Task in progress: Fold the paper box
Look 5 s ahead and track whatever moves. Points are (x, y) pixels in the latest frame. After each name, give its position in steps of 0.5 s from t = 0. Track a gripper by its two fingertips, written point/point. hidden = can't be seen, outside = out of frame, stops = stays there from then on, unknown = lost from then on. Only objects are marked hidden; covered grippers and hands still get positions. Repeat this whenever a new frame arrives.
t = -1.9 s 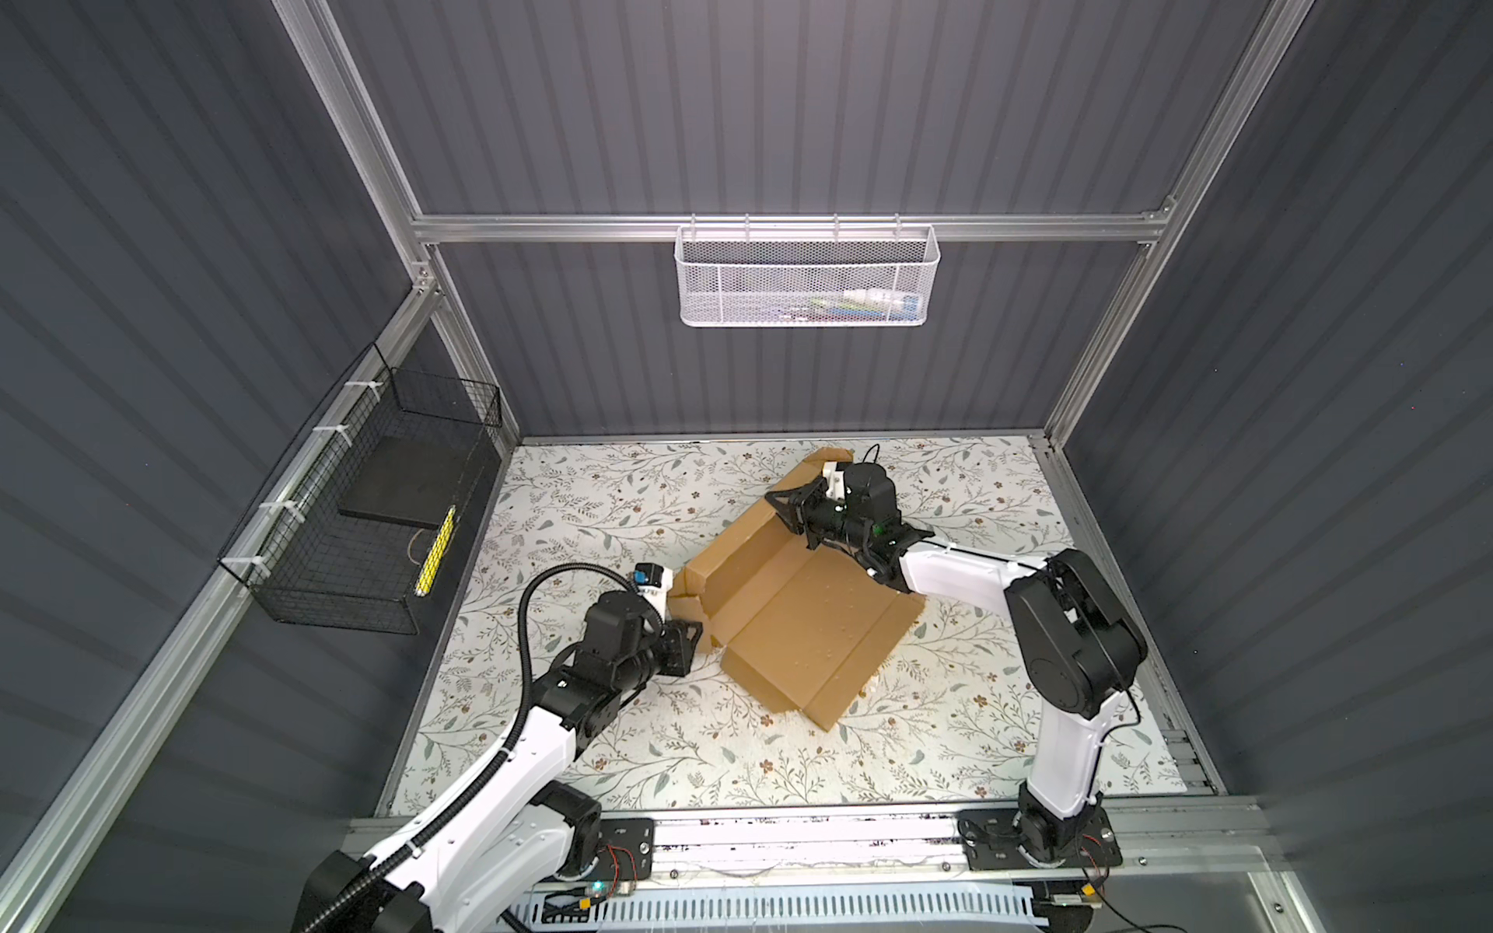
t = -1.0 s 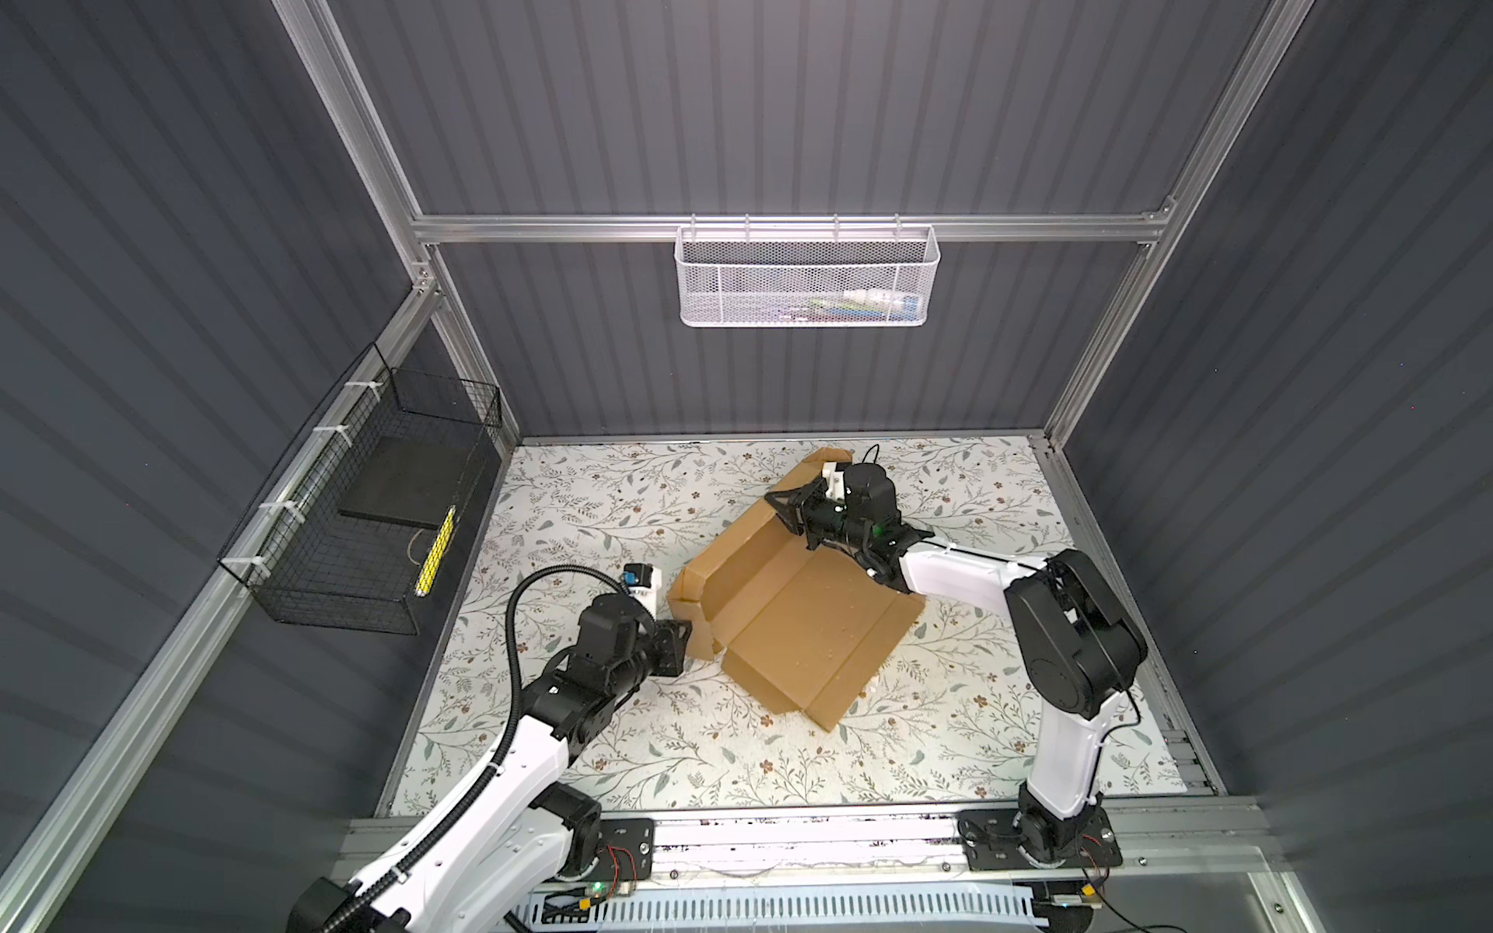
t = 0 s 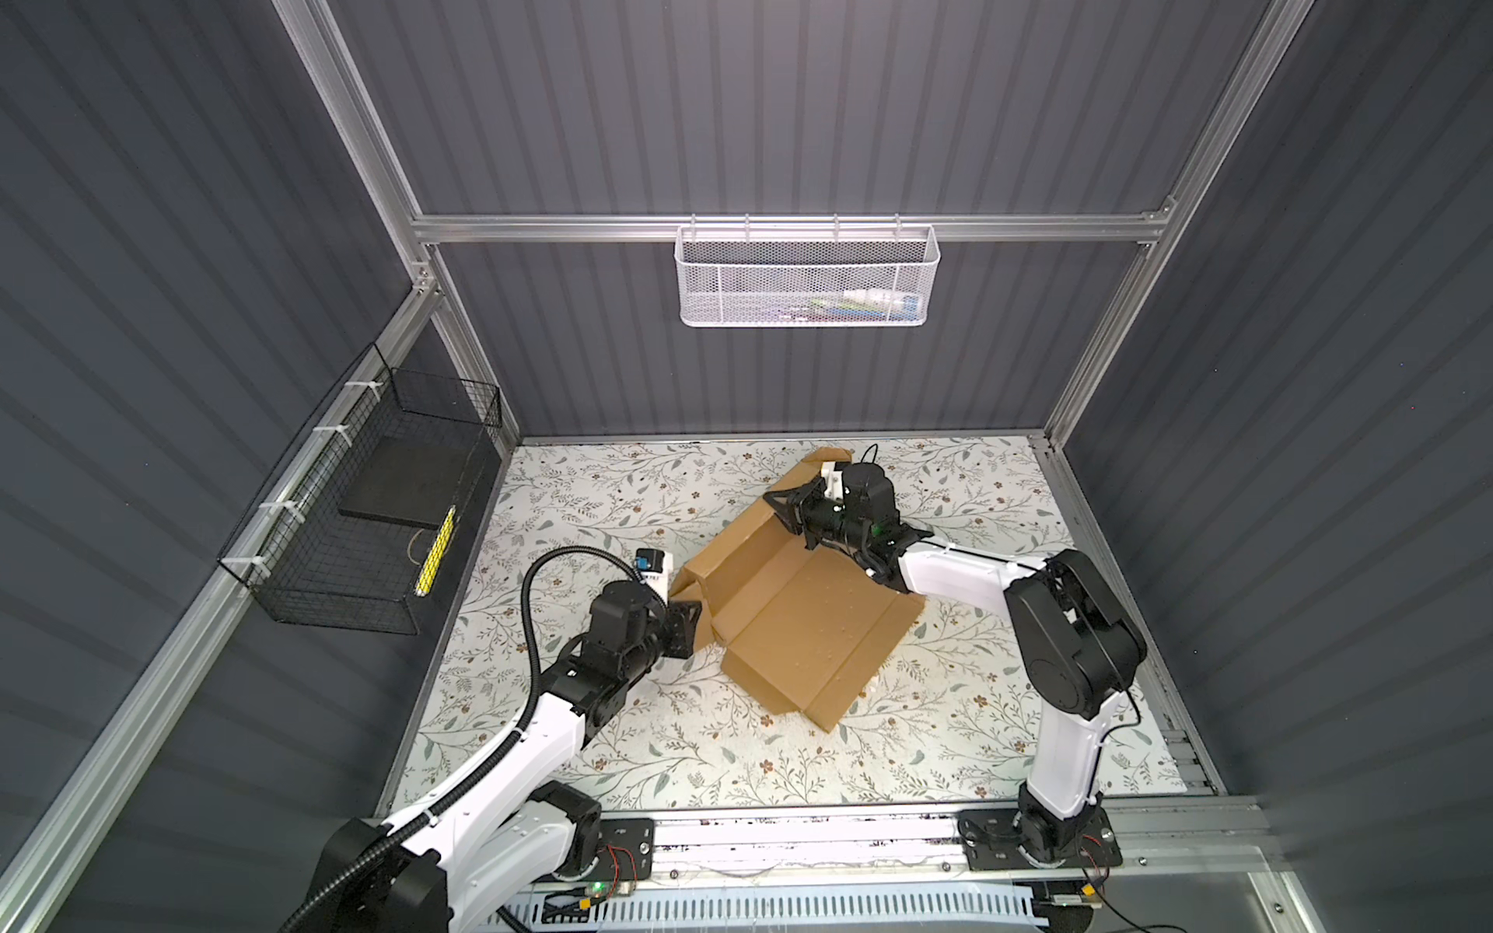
robot's right gripper: (762, 497)/(763, 499) (762, 498)/(763, 500) (761, 494)/(762, 496) (761, 493)/(762, 495) (763, 492)/(763, 494) (765, 502)/(766, 504) (767, 506)/(767, 508) (765, 507)/(766, 510) (764, 508)/(766, 516) (771, 499)/(779, 522) (799, 526)/(811, 553)

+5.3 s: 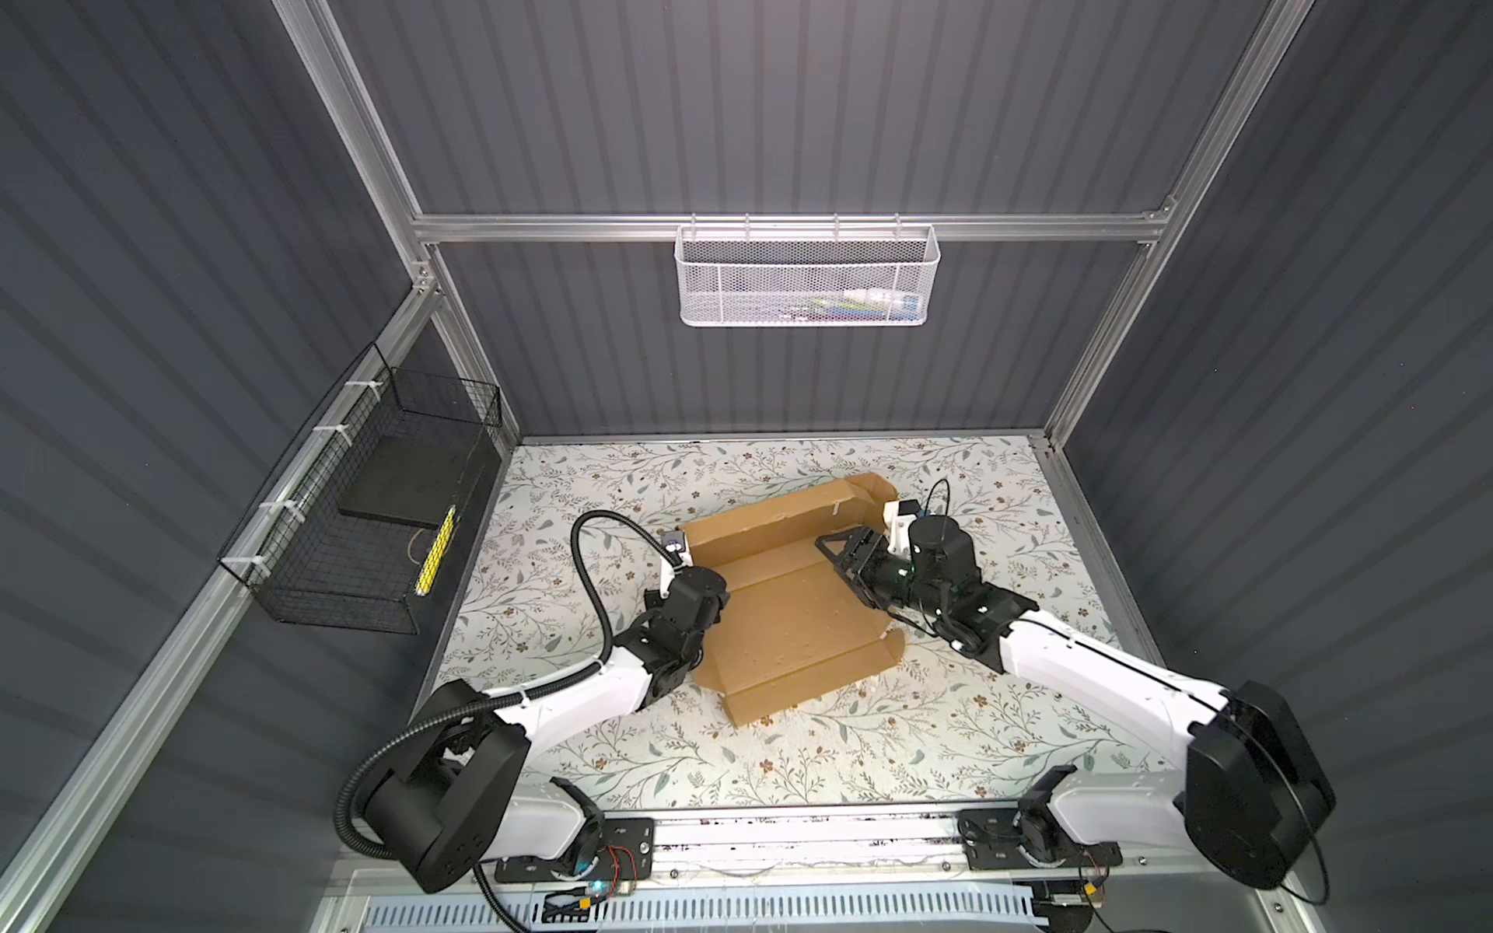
brown cardboard box: (798, 599) (788, 616) (793, 627) (793, 630) (793, 630) (793, 628) (793, 624) stops
robot's right gripper: (818, 542)/(835, 565) (821, 517)/(840, 522) (787, 517)/(799, 517) (755, 540)/(767, 539) (751, 537)/(763, 536) (752, 541)/(763, 540) (754, 544)/(765, 543) (755, 543)/(766, 542) (755, 538)/(767, 537) (751, 513)/(762, 513) (752, 515)/(762, 514)

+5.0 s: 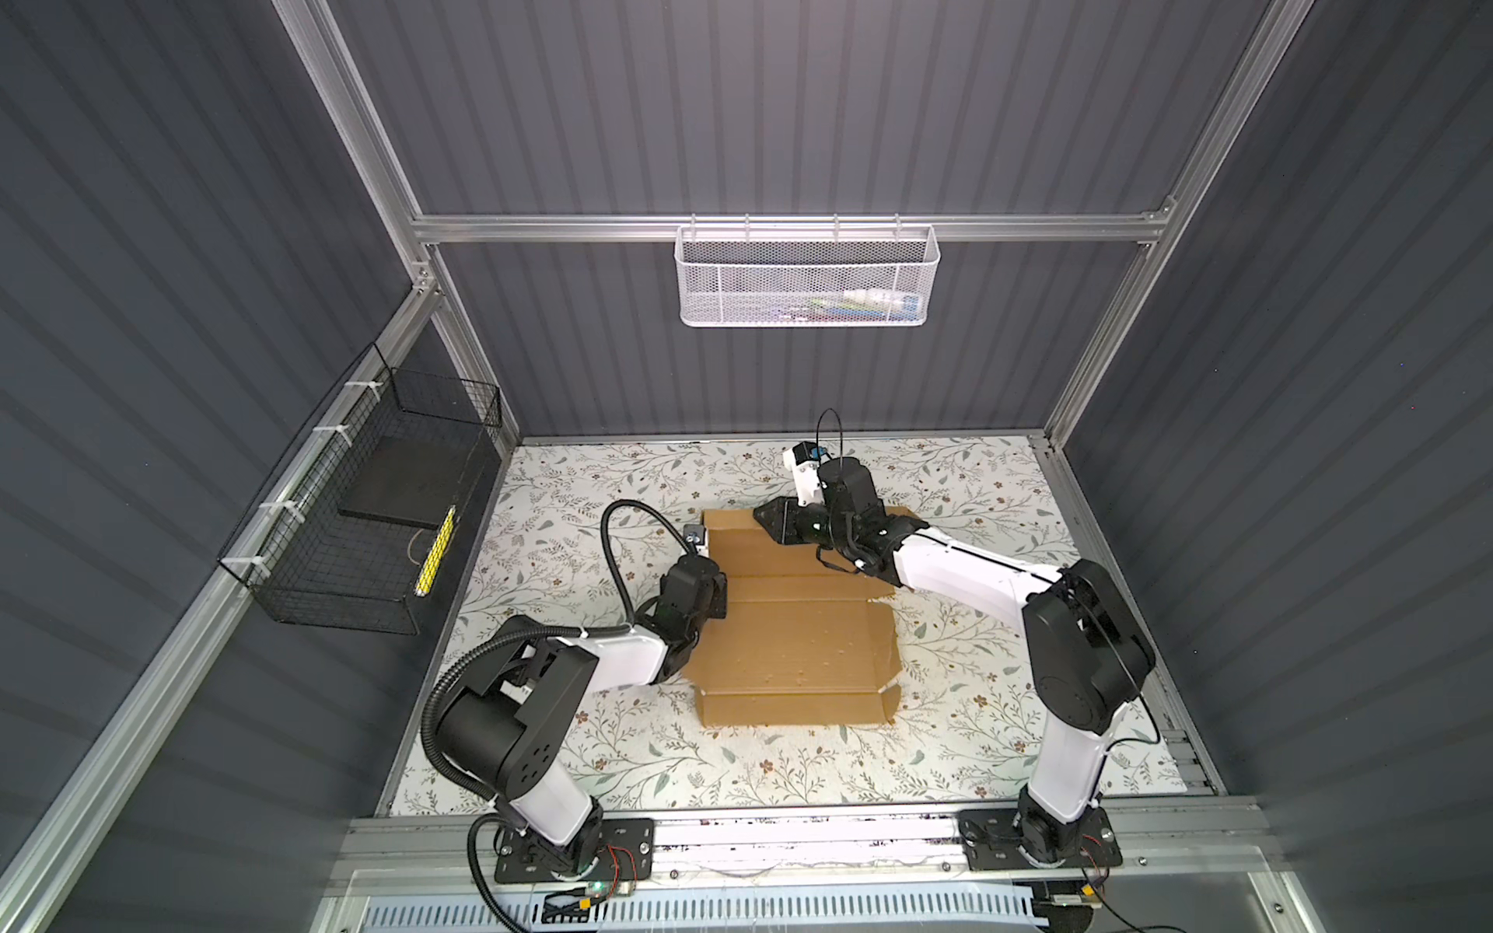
robot's left gripper: (704, 570)/(705, 570) (696, 563)/(709, 564) (689, 554)/(703, 554) (689, 553)/(698, 552) (683, 539)/(698, 537) (689, 537)/(694, 536) (684, 543)/(687, 542) (688, 547)/(690, 546) (691, 553)/(693, 553) stops
robot's right gripper: (752, 515)/(762, 514) (752, 515)/(761, 515) (751, 515)/(761, 515) (751, 515)/(761, 515) (751, 516)/(761, 516) (749, 517)/(763, 517) (771, 502)/(800, 500) (810, 544)/(845, 540) (821, 558)/(859, 552) (829, 555)/(871, 549) (845, 542)/(888, 539)

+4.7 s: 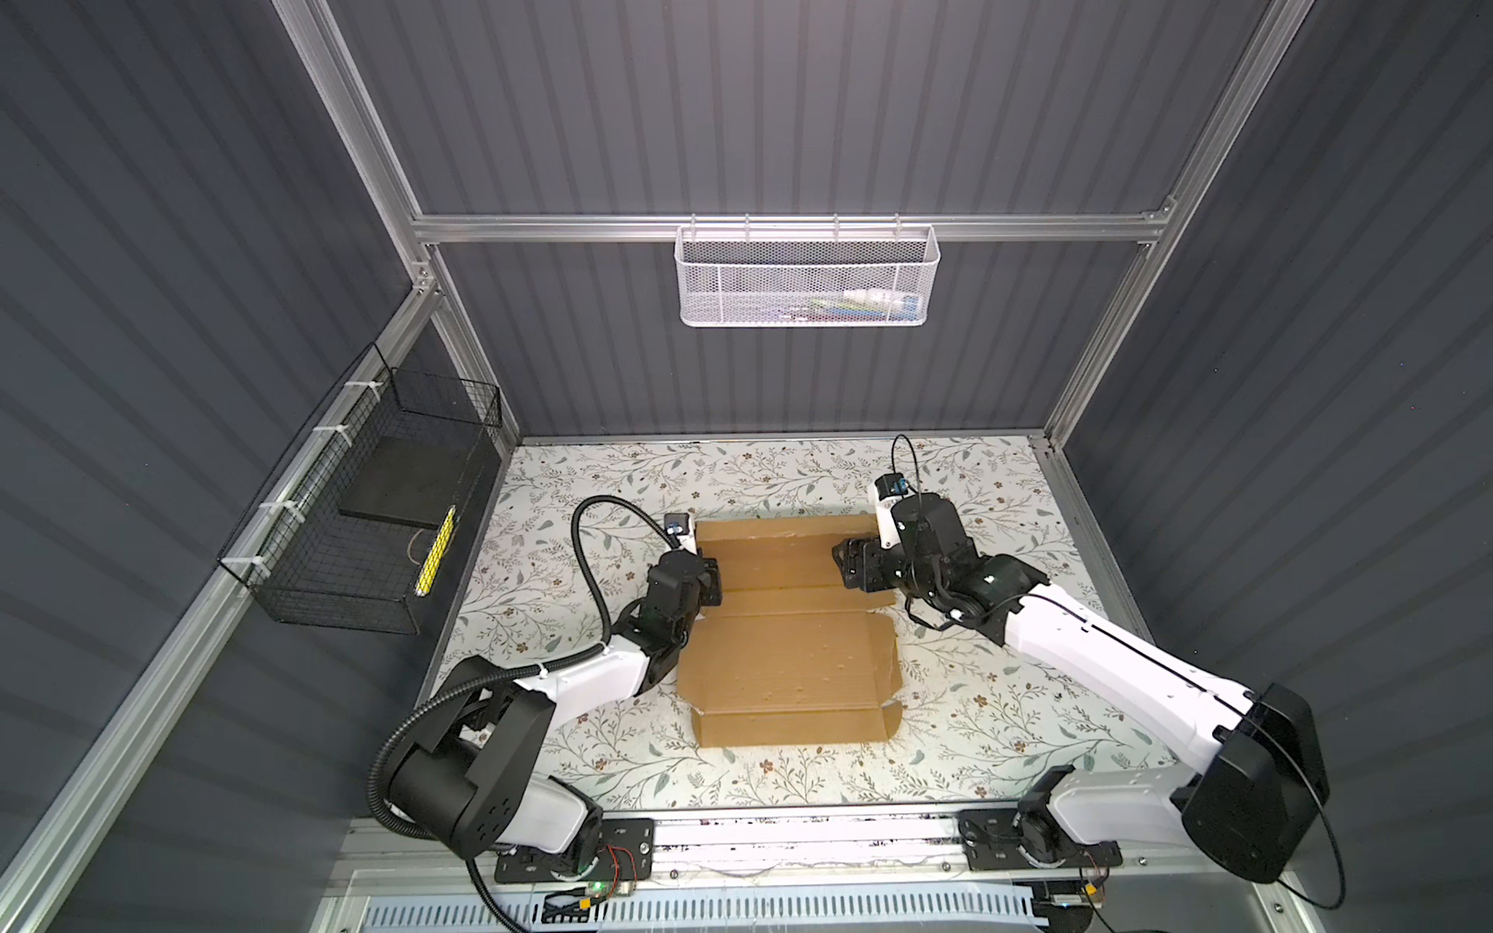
robot's right gripper: (834, 551)/(878, 545) (839, 549)/(882, 546) (831, 553)/(871, 550) (824, 550)/(863, 548) (842, 541)/(885, 537) (846, 545)/(889, 541) (826, 541)/(865, 539) (832, 543)/(870, 543) (850, 591)/(891, 588) (849, 612)/(891, 611) (856, 614)/(900, 615)

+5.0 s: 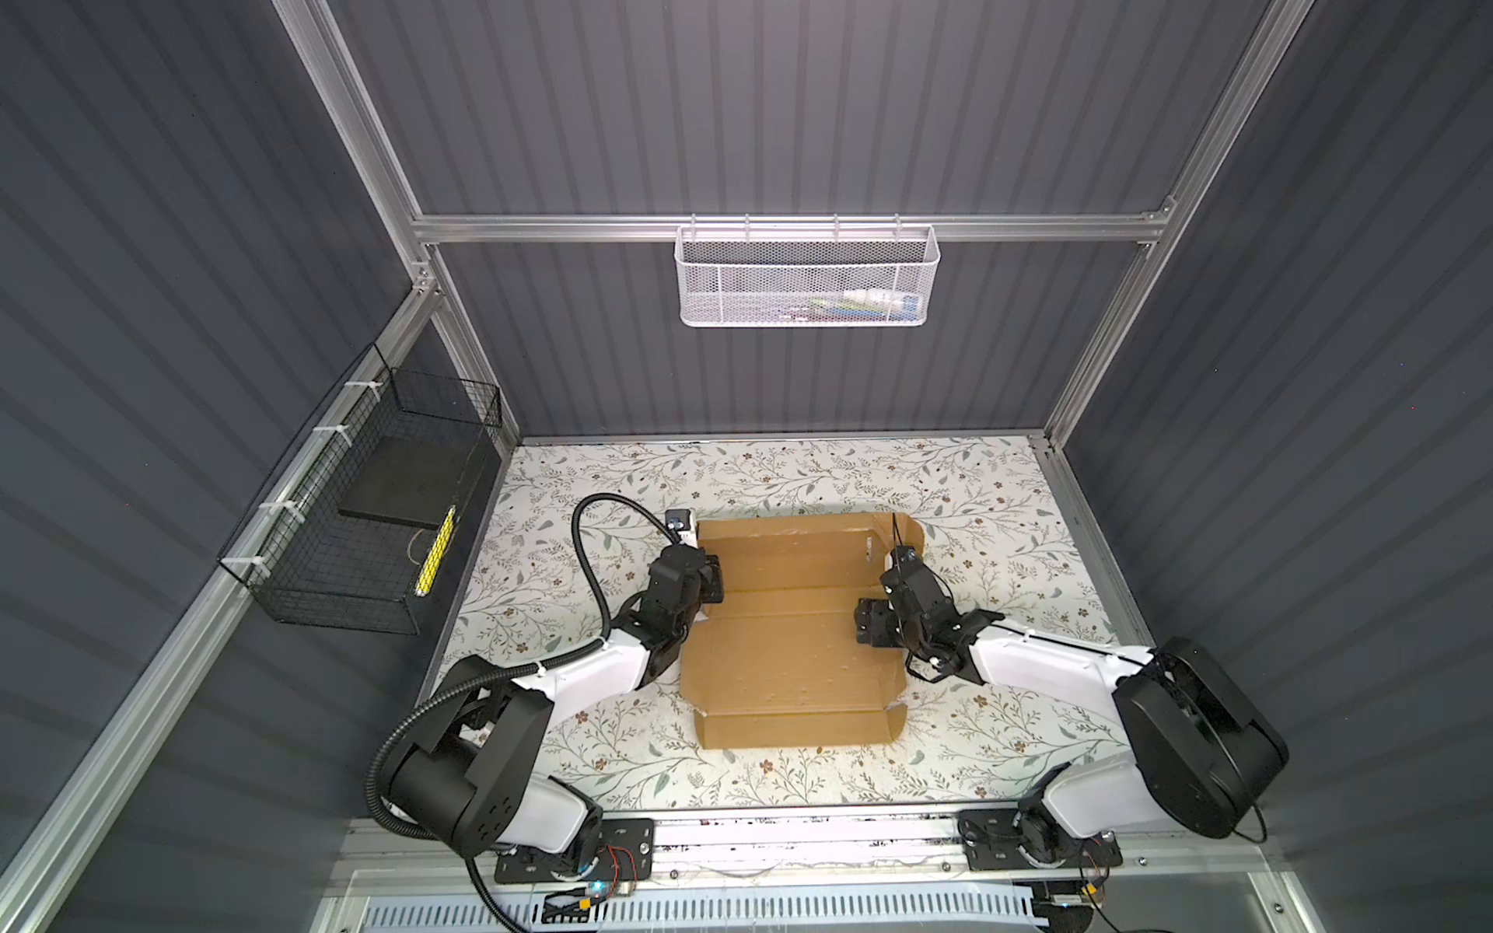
robot's right gripper: (856, 614)/(900, 615) (852, 598)/(895, 599) (850, 591)/(893, 592) (853, 602)/(898, 603) (852, 599)/(897, 602) (858, 599)/(905, 604) (845, 589)/(891, 594) (831, 580)/(875, 582) (820, 574)/(864, 576) (856, 572)/(902, 573) (918, 558)/(959, 560)

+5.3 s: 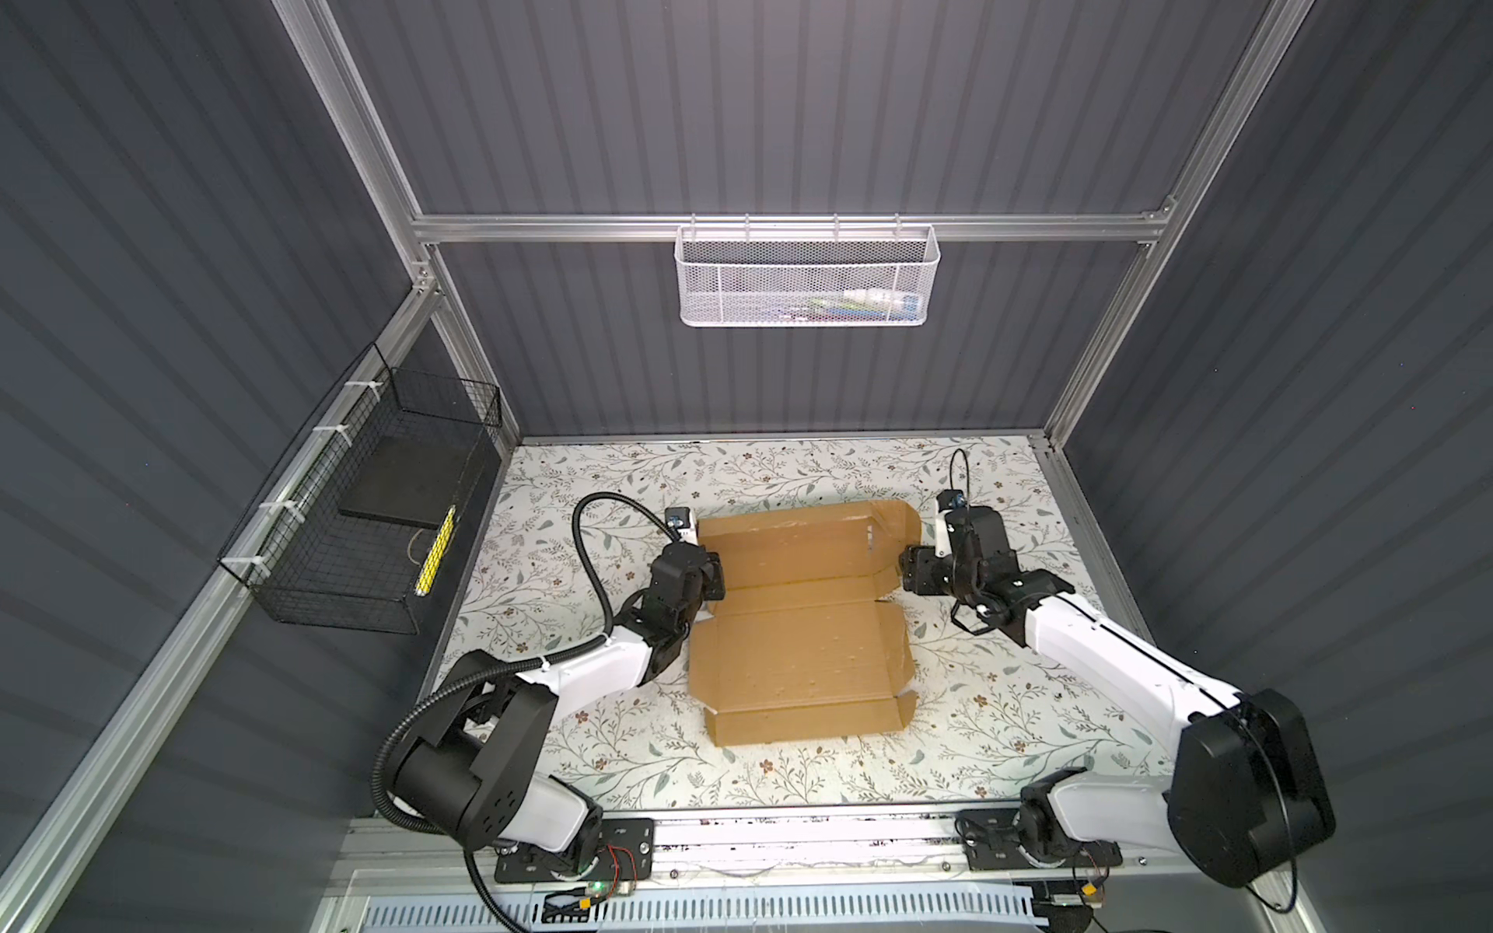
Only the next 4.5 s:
robot's right gripper: (901, 559)/(939, 560) (895, 548)/(909, 548) (897, 545)/(902, 545) (889, 546)/(894, 547) (877, 557)/(883, 557) (880, 597)/(886, 597) (879, 592)/(891, 593) (875, 587)/(898, 588) (876, 584)/(908, 584) (902, 569)/(939, 569)

